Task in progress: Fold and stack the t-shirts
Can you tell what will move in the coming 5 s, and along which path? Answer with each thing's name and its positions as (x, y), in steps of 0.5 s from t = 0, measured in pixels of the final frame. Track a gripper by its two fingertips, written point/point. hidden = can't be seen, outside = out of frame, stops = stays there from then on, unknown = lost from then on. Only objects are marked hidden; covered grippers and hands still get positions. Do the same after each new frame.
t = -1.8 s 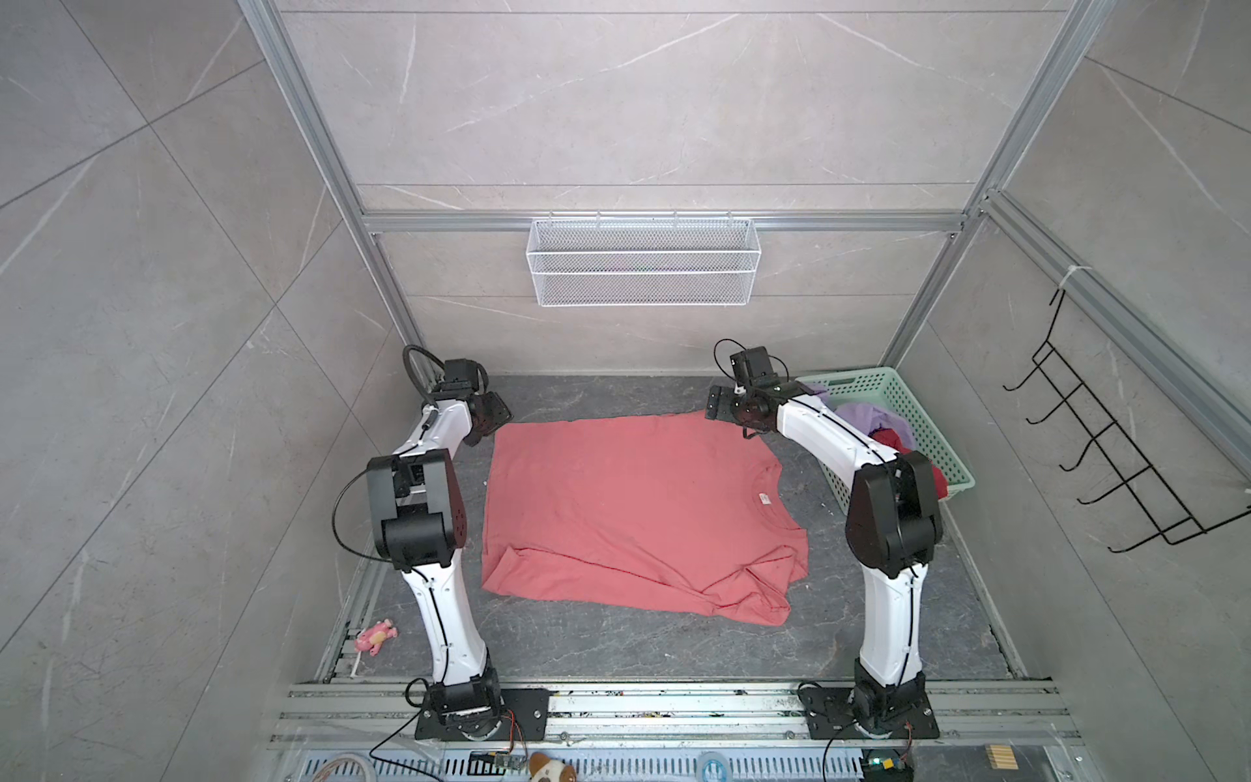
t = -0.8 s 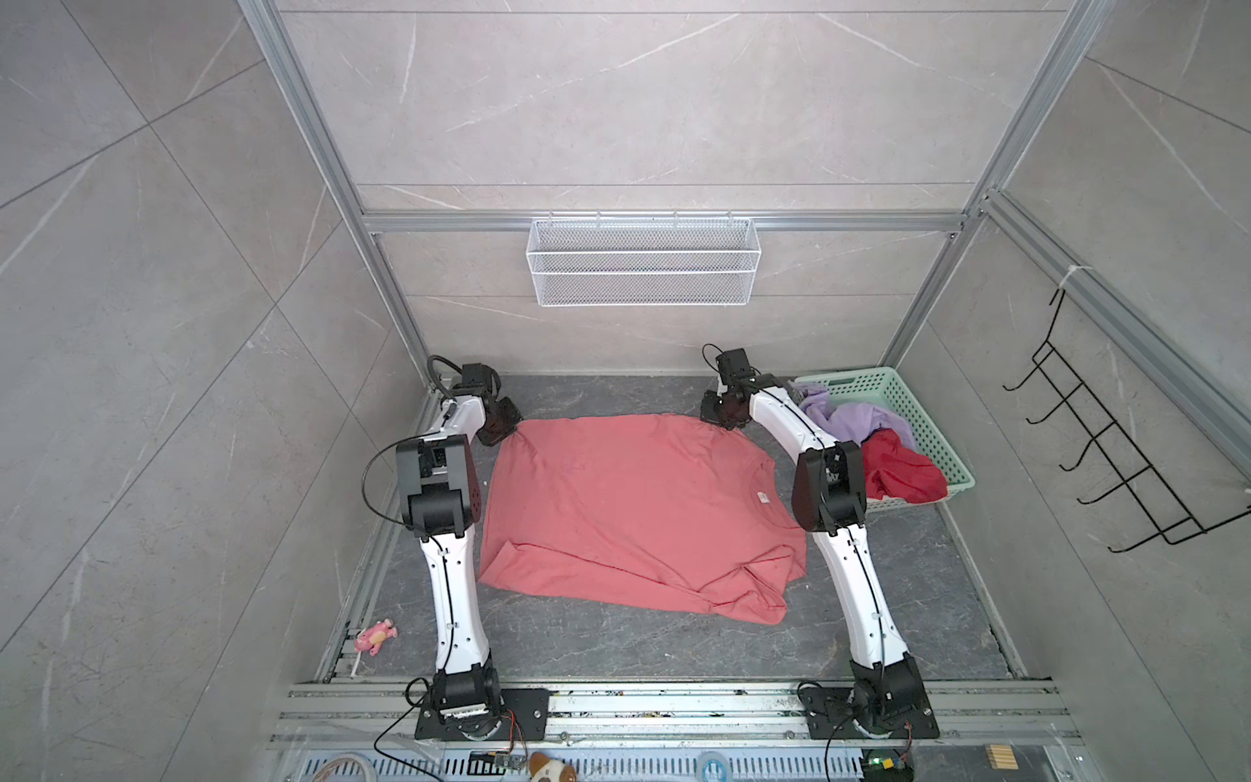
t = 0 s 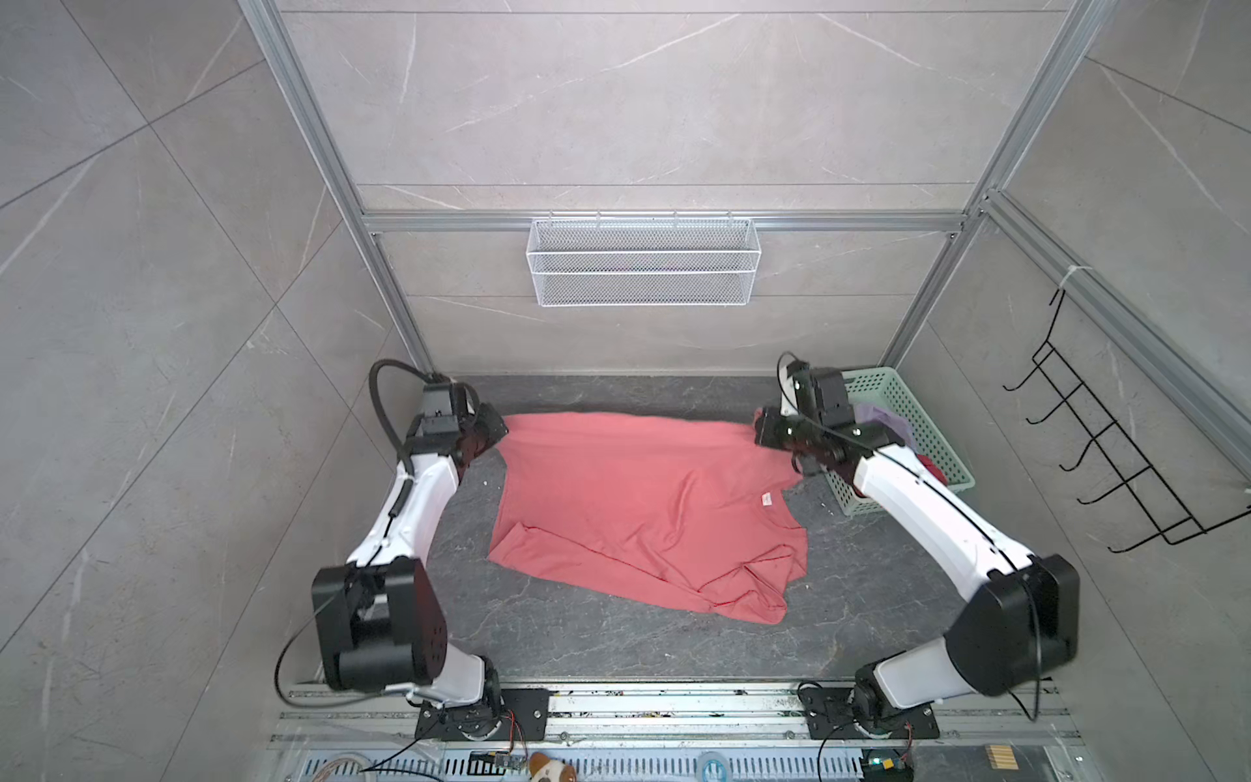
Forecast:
coral pink t-shirt: (649, 508) (653, 543) (653, 545) (653, 545) (653, 507) (653, 460) (677, 462) (685, 475) (627, 494) (643, 443) (703, 362)
robot's left gripper: (492, 427)/(492, 427) (479, 523)/(479, 523) (480, 524)/(480, 524) (481, 522)/(481, 522) (476, 505)/(476, 505) (437, 389)/(437, 389) (343, 373)/(343, 373) (380, 349)/(381, 348) (476, 384)/(476, 384) (488, 382)/(488, 382) (392, 327)/(392, 326)
robot's right gripper: (755, 426)/(760, 427) (760, 491)/(794, 498) (735, 510)/(764, 518) (745, 518)/(754, 522) (771, 476)/(772, 476) (841, 330)/(843, 330) (1078, 246)/(1080, 245) (932, 233)/(934, 232) (749, 291)/(750, 291) (737, 285)/(738, 285) (1036, 183)/(1039, 183)

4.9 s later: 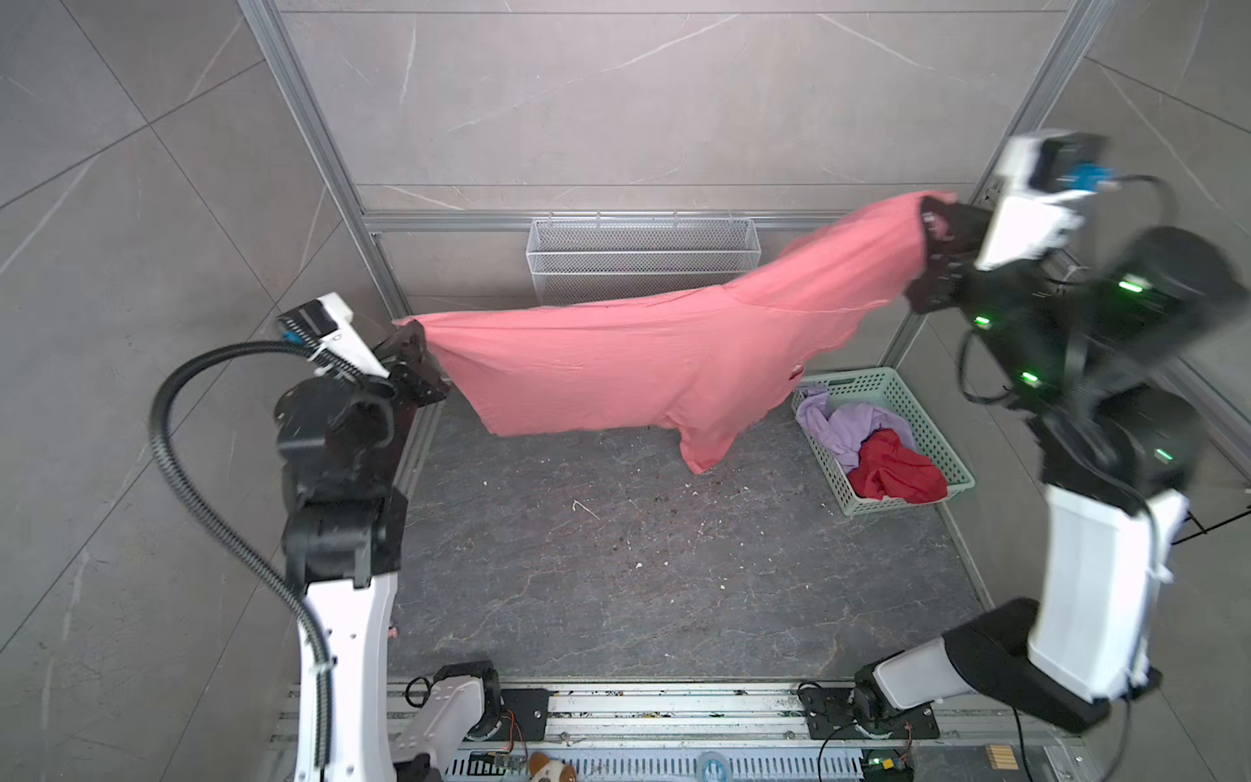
coral pink t-shirt: (684, 346) (778, 426) (688, 481) (655, 500) (641, 508) stops
robot's left gripper: (417, 325)/(417, 325) (341, 343)/(342, 343) (417, 352)/(418, 352) (498, 397)/(498, 397) (504, 399)/(504, 399) (506, 414)/(506, 414) (503, 411)/(503, 410) (502, 402)/(503, 402) (498, 403)/(498, 403) stops
robot's right gripper: (921, 201)/(923, 201) (1194, 176)/(1198, 175) (878, 180)/(880, 179) (721, 319)/(722, 319) (711, 335)/(712, 335) (714, 362)/(715, 362) (722, 347)/(723, 348) (699, 363)/(700, 364) (707, 374)/(708, 375) (706, 377)/(707, 378) (729, 357)/(730, 357)

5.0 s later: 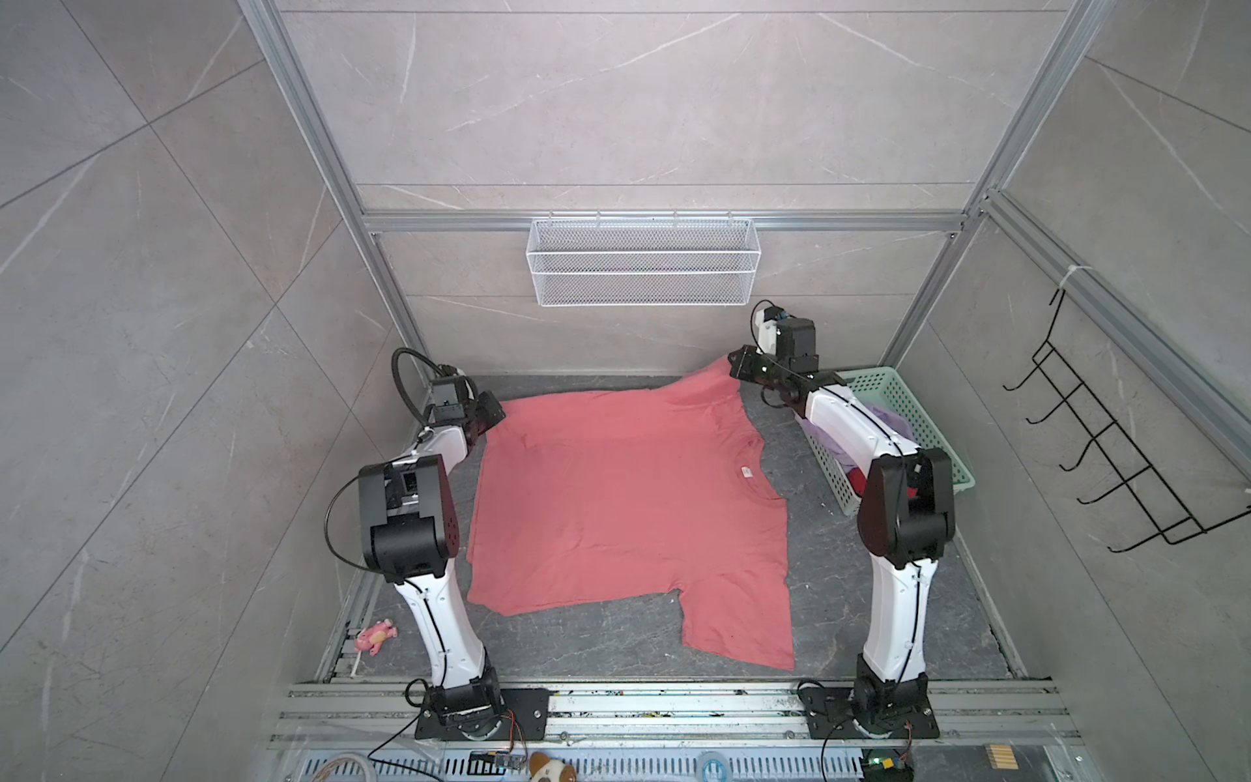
coral pink t-shirt: (637, 504) (641, 528) stops
robot's left gripper: (493, 408)/(493, 408) (489, 461)/(489, 460) (489, 461)/(489, 460) (486, 468)/(487, 467) (465, 479)/(482, 464) (548, 457)/(565, 447) (578, 464)/(594, 456) (587, 480)/(601, 471) (595, 484)/(610, 476) (588, 478)/(603, 470) (580, 473)/(595, 466)
robot's right gripper: (729, 357)/(730, 357) (740, 443)/(741, 443) (743, 437)/(744, 437) (747, 446)/(748, 447) (752, 434)/(772, 438) (716, 438)/(734, 443) (710, 455)/(728, 461) (709, 456)/(726, 462) (698, 454)/(716, 459) (682, 438)/(700, 440) (689, 452)/(691, 452)

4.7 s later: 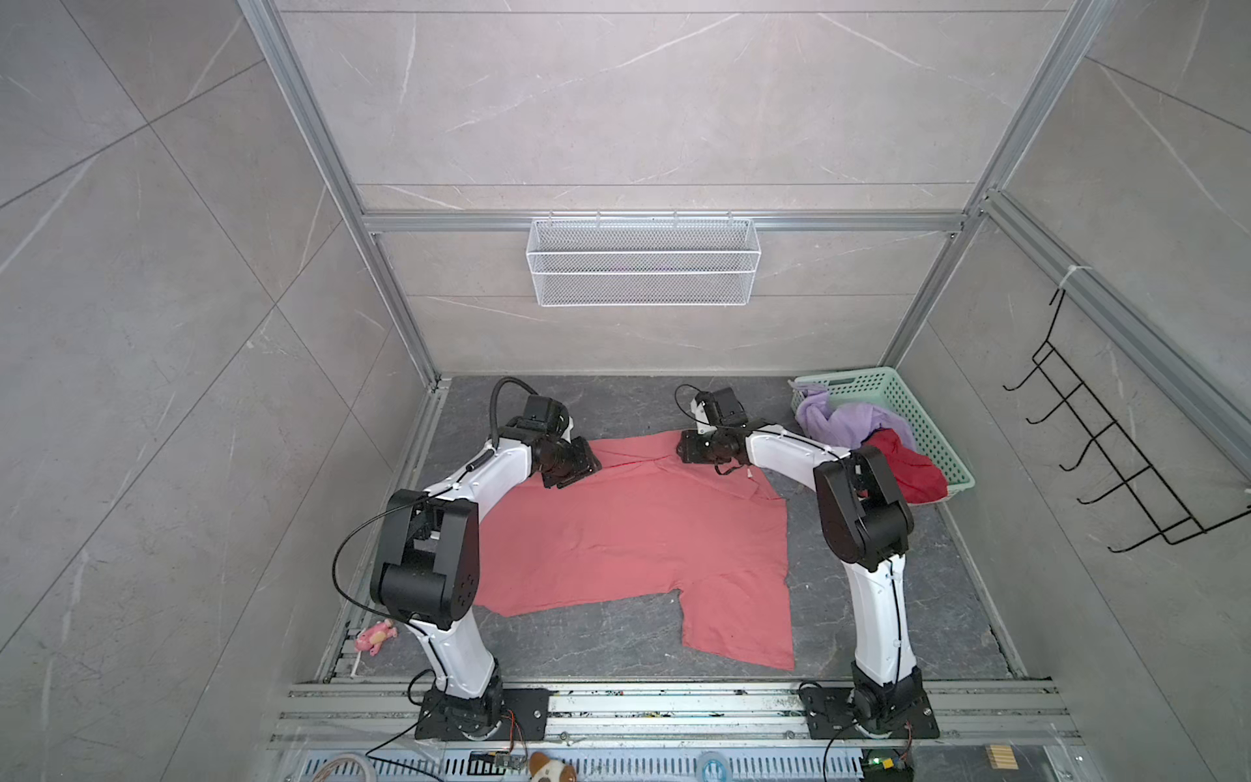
coral pink t-shirt: (641, 530) (641, 530) (641, 531) (641, 534) (641, 536) (641, 536) (641, 532) (640, 513) (639, 499) stops
robot's left gripper: (585, 474)/(600, 467) (575, 477)/(590, 469) (543, 477)/(559, 468) (511, 485)/(528, 475) (485, 487)/(503, 476) (507, 450)/(523, 438) (502, 460)/(514, 447) (500, 449)/(511, 435) (495, 432)/(506, 419) (467, 449)/(484, 433) (478, 569)/(494, 548)
robot's right gripper: (677, 450)/(696, 451) (692, 456)/(693, 456) (691, 487)/(692, 487) (676, 511)/(696, 510) (673, 463)/(697, 462) (711, 440)/(732, 447) (723, 441)/(742, 450) (724, 433)/(741, 443) (715, 416)/(732, 425) (728, 414)/(748, 423) (733, 535)/(757, 545)

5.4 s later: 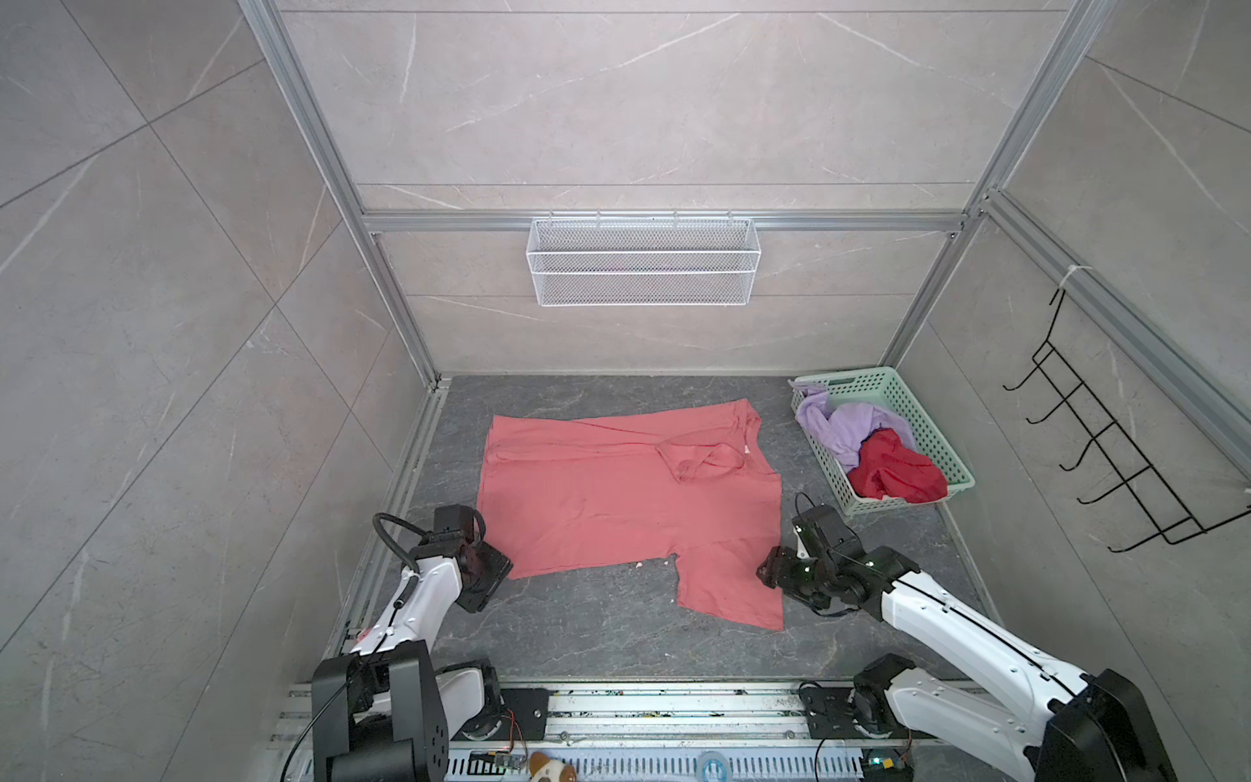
coral pink t-shirt: (639, 499) (639, 499) (639, 499) (639, 498) (632, 492) (626, 477) (627, 468) stops
robot's left gripper: (489, 593)/(504, 571) (496, 573)/(502, 564) (501, 564)/(502, 564) (502, 566)/(502, 566) (489, 551)/(489, 551) (493, 506)/(493, 505) (497, 472)/(497, 472) (500, 467)/(500, 467) (499, 465)/(500, 465) (479, 462)/(491, 448) (521, 466)/(536, 452)
robot's right gripper: (758, 573)/(785, 587) (771, 597)/(801, 613) (766, 615)/(792, 628) (773, 619)/(775, 620) (771, 551)/(772, 551) (734, 451)/(735, 451) (740, 418)/(741, 419) (743, 407)/(744, 407) (741, 394)/(742, 395) (726, 388)/(743, 397) (723, 411)/(742, 422)

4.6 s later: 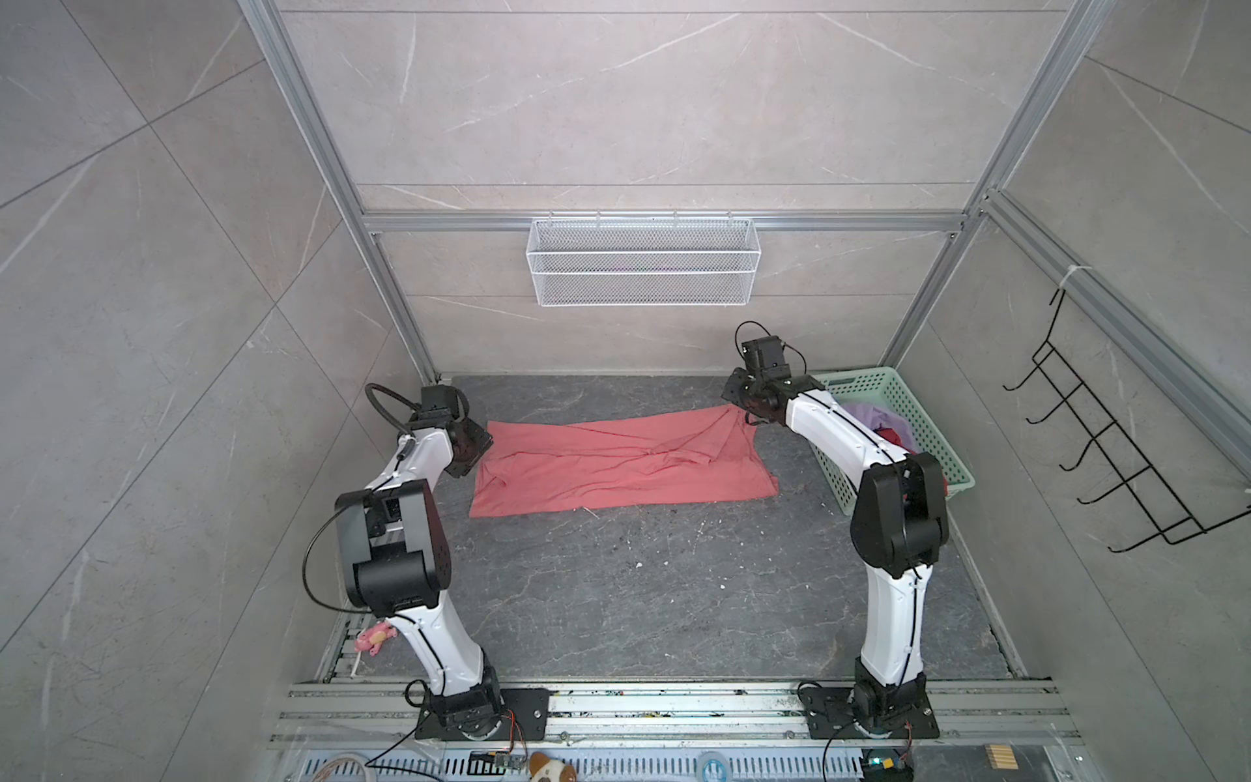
robot's left gripper: (472, 459)/(485, 444) (530, 470)/(545, 455) (528, 486)/(545, 470) (488, 463)/(502, 446) (477, 455)/(490, 437) (529, 463)/(545, 447) (514, 475)/(530, 458) (474, 454)/(486, 436) (516, 473)/(531, 456) (530, 451)/(546, 436) (534, 456)/(548, 441)
robot's right gripper: (728, 386)/(748, 395) (717, 431)/(735, 441) (704, 471)/(722, 481) (717, 478)/(734, 489) (726, 481)/(745, 492) (733, 477)/(752, 489) (735, 484)/(754, 496) (740, 487)/(758, 500) (747, 481)/(767, 493) (731, 472)/(748, 485) (715, 453)/(732, 464)

